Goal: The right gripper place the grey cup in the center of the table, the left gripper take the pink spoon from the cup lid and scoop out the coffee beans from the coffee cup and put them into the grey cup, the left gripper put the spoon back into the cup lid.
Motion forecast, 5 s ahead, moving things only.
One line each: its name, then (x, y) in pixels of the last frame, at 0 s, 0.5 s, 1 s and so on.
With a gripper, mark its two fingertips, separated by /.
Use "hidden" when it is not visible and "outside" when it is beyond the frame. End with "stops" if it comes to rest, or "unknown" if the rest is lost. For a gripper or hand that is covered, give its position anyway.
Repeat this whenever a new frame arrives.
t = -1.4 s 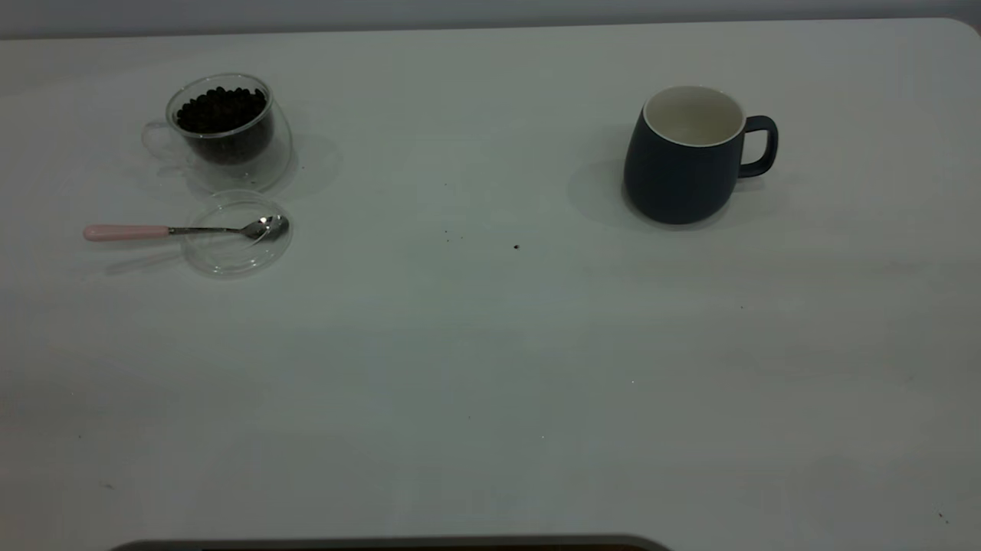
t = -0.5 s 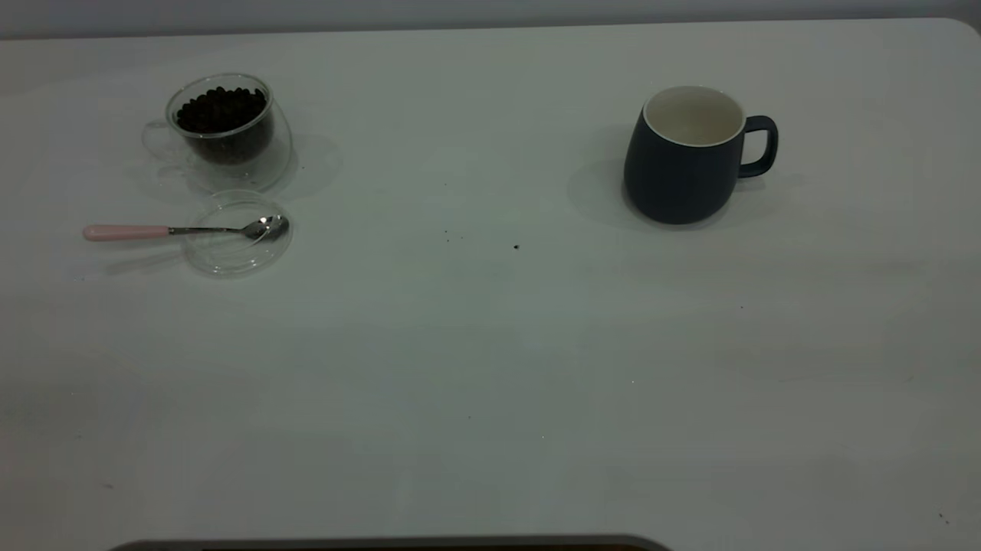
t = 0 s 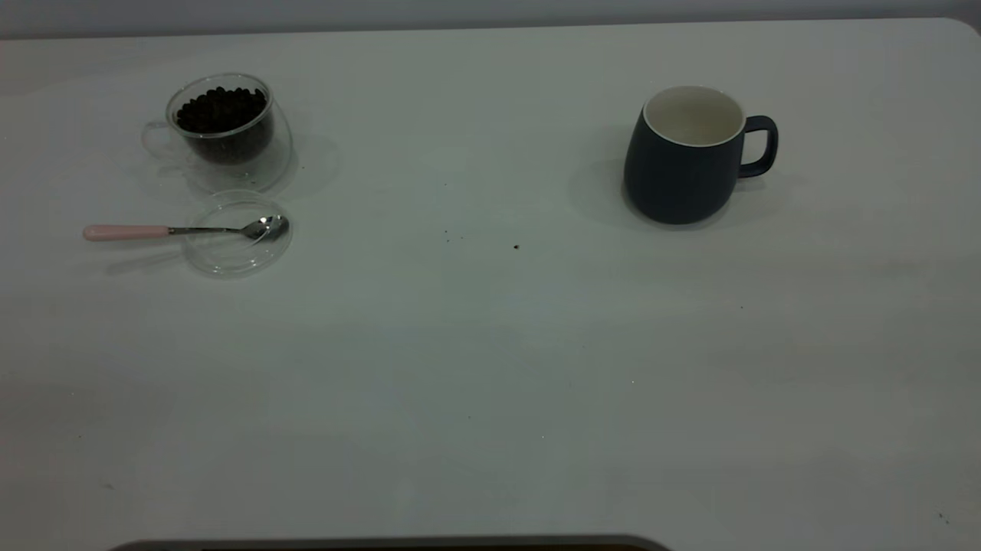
dark grey mug: (691, 155) (691, 155) (691, 155) (691, 155) (691, 155) (651, 159) (591, 165) (513, 166) (508, 168) stops
robot's right gripper: outside outside outside outside (858, 143)/(863, 93) (806, 161)/(793, 108) (674, 190)/(666, 137) (557, 182)/(555, 133) (630, 153)/(675, 127) outside outside

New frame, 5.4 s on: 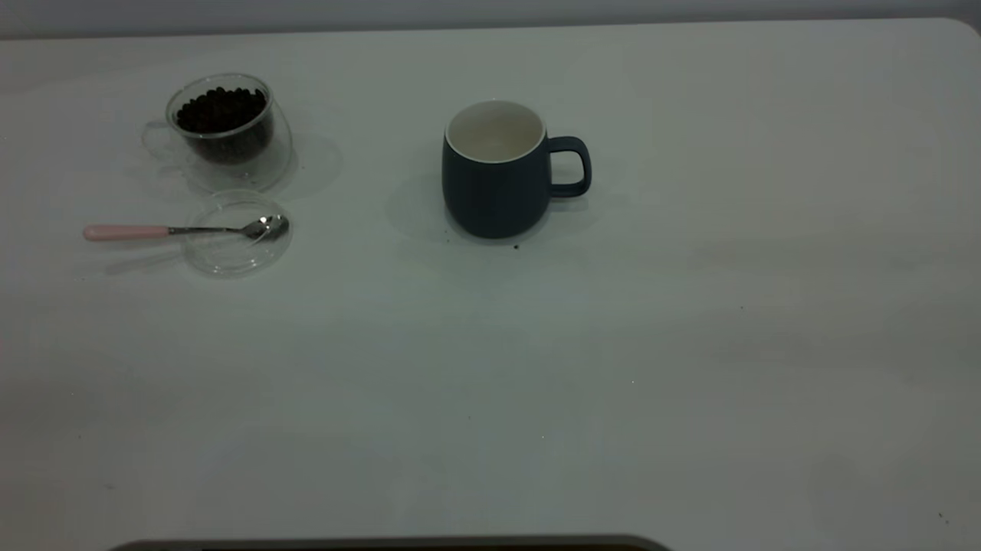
robot's left gripper: outside outside outside outside outside outside outside outside outside (58, 236)/(87, 204) (122, 260)/(147, 225)

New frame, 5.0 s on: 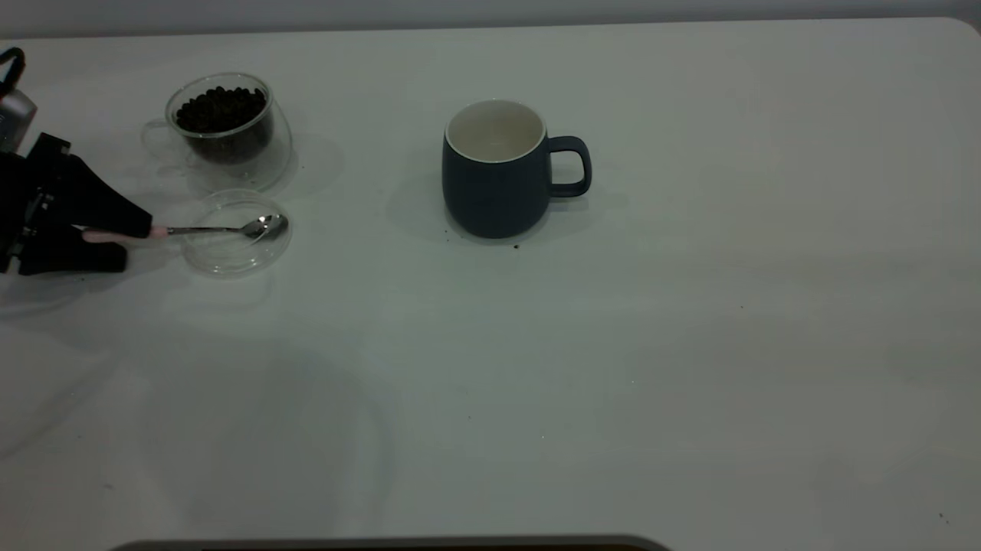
pink-handled spoon: (186, 231) (186, 228) (187, 224) (169, 184) (146, 133) (109, 46) (128, 96) (137, 109) (145, 117) (135, 106) (126, 93)
robot's left gripper: (119, 258)/(145, 225) (140, 259)/(163, 222) (149, 246)/(158, 230) (145, 231)/(148, 223) (99, 141)/(102, 133) (72, 33)/(75, 26) (96, 97)/(100, 91) (117, 126)/(120, 118) (117, 121)/(120, 112) (90, 103)/(91, 94) (91, 97)/(92, 87)

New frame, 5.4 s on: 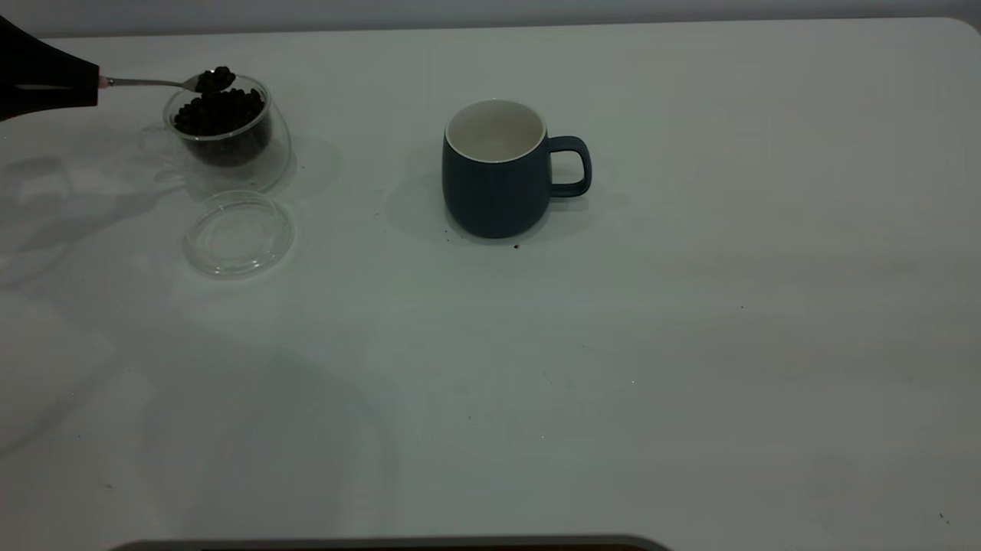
pink-handled spoon: (126, 81) (143, 65) (225, 58) (325, 67) (404, 78) (414, 93) (413, 73) hidden hidden hidden (149, 196)
robot's left gripper: (91, 88)/(92, 78) (111, 72)/(112, 61) (195, 64)/(195, 53) (300, 62)/(302, 52) (390, 86)/(393, 76) (392, 92)/(397, 87) (391, 84)/(394, 82) outside outside (32, 117)/(34, 108) (110, 211)/(113, 203)

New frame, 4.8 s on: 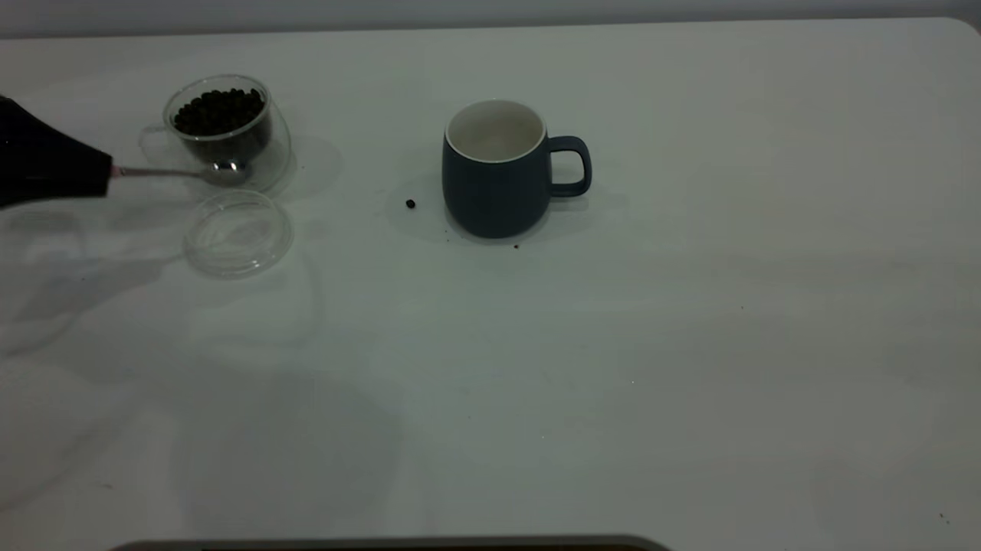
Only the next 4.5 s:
pink-handled spoon: (141, 173) (162, 230) (175, 233) (184, 237) stops
robot's left gripper: (100, 178)/(102, 170) (124, 244)/(128, 237) (143, 250)/(147, 241) (129, 264)/(146, 226) (63, 172)/(78, 130) outside outside outside outside outside

